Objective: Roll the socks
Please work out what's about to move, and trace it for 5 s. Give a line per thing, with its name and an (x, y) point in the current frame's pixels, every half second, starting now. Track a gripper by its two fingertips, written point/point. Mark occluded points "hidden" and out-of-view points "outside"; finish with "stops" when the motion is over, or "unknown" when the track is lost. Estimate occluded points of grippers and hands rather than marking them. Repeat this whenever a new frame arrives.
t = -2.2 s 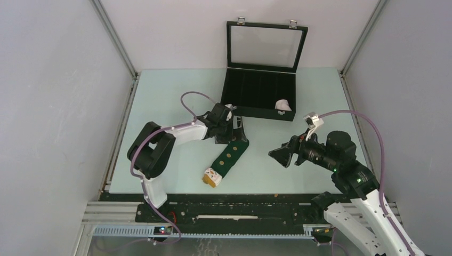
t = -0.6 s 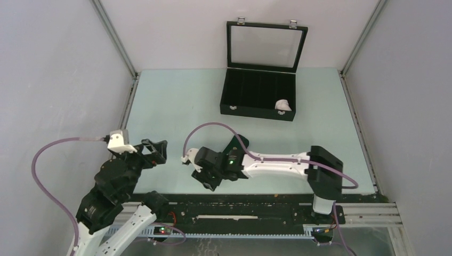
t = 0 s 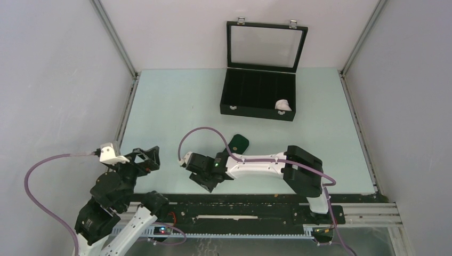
green sock with yellow dots: (226, 160) (226, 160) (225, 161) (225, 161) (226, 160) (230, 158) (234, 154) stops
left gripper: (157, 167)/(156, 149) (157, 167)/(156, 149) (160, 165)/(159, 147) (167, 162)/(167, 145) (182, 160)/(184, 145) (194, 159)/(199, 148) (201, 158)/(207, 150) (206, 160)/(208, 157) (212, 170)/(214, 168) (217, 174)/(220, 173) (222, 170)/(224, 169)
right gripper: (192, 178)/(210, 192) (193, 180)/(210, 192) (200, 184)/(211, 192) (210, 185)/(216, 189) (216, 182)/(219, 185) (220, 177)/(223, 179) (224, 171)/(227, 174) (226, 171)/(228, 173) stops

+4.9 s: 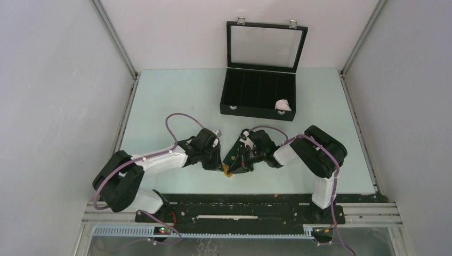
right gripper: (228, 172)/(230, 173) (229, 171)/(231, 173) (229, 172)/(235, 176) (229, 173)/(238, 180) (229, 174)/(241, 183) (228, 177)/(236, 184) (227, 176)/(233, 181) (229, 173)/(234, 179) (232, 175)/(235, 179) (232, 183)/(235, 185) (235, 178)/(238, 180)

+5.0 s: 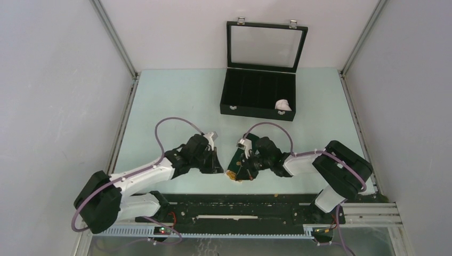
left gripper: (222, 173)/(224, 171) (232, 170)/(234, 168) stops
right gripper: (235, 178)/(238, 180) (237, 176)/(239, 178) (237, 176)/(239, 178) (237, 173)/(241, 176) (238, 161)/(249, 166) (245, 145)/(261, 156) (242, 160)/(259, 170) (242, 169)/(256, 174) (241, 175)/(253, 174) (236, 178)/(250, 176) (234, 179)/(247, 177)

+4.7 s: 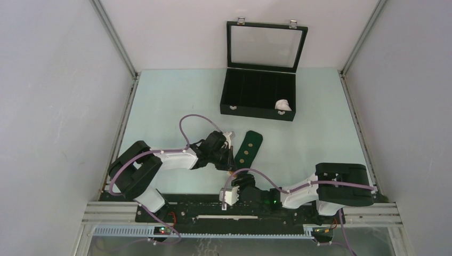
left gripper: (233, 171)/(235, 170) (233, 171)/(235, 170) (229, 170)/(231, 168) (220, 166)/(222, 164) (217, 165)/(219, 163) (225, 172)/(227, 170) (232, 173)/(235, 171) (236, 174)/(238, 173) stops
right gripper: (234, 179)/(248, 176) (234, 179)/(246, 177) (233, 179)/(242, 179) (230, 180)/(236, 182) (232, 181)/(235, 184) (236, 180)/(238, 182) (238, 177)/(240, 179) (239, 175)/(242, 177) (243, 168)/(247, 172) (253, 150)/(262, 157) (261, 137)/(274, 147)

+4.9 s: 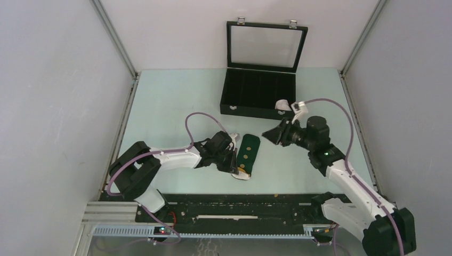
left gripper: (237, 174)/(239, 173) (237, 174)/(239, 173) (236, 174)/(239, 172) (236, 173)/(238, 171) (235, 172)/(237, 170) (235, 172)/(237, 170) (235, 172)/(237, 170) (233, 173)/(235, 172) (223, 163)/(225, 161) (224, 167)/(226, 164) (230, 175)/(232, 173)
right gripper: (262, 134)/(275, 144) (250, 153)/(267, 163) (246, 169)/(261, 176) (244, 174)/(256, 173) (236, 175)/(250, 173) (236, 176)/(249, 173) (237, 176)/(249, 174) (237, 177)/(245, 175) (237, 181)/(241, 183) (239, 177)/(243, 179) (241, 174)/(244, 176)

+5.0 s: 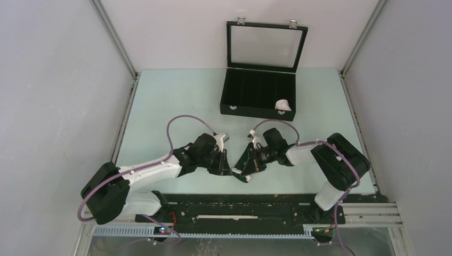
green sock with yellow dots: (248, 161) (248, 161) (248, 160) (249, 160) (249, 160) (249, 160) (249, 159) (249, 158) (245, 160) (238, 166) (236, 168)
left gripper: (230, 175)/(232, 173) (232, 173)/(235, 171) (235, 171)/(237, 169) (236, 169)/(239, 168) (237, 168)/(239, 167) (237, 168)/(239, 166) (237, 168)/(239, 166) (237, 168)/(239, 166) (230, 167)/(232, 166) (222, 166)/(224, 164) (223, 169)/(225, 167)
right gripper: (242, 174)/(244, 175) (242, 172)/(245, 174) (243, 171)/(247, 173) (243, 165)/(250, 167) (242, 160)/(254, 166) (238, 170)/(251, 179) (234, 175)/(246, 182) (232, 175)/(239, 180) (231, 176)/(236, 179) stops

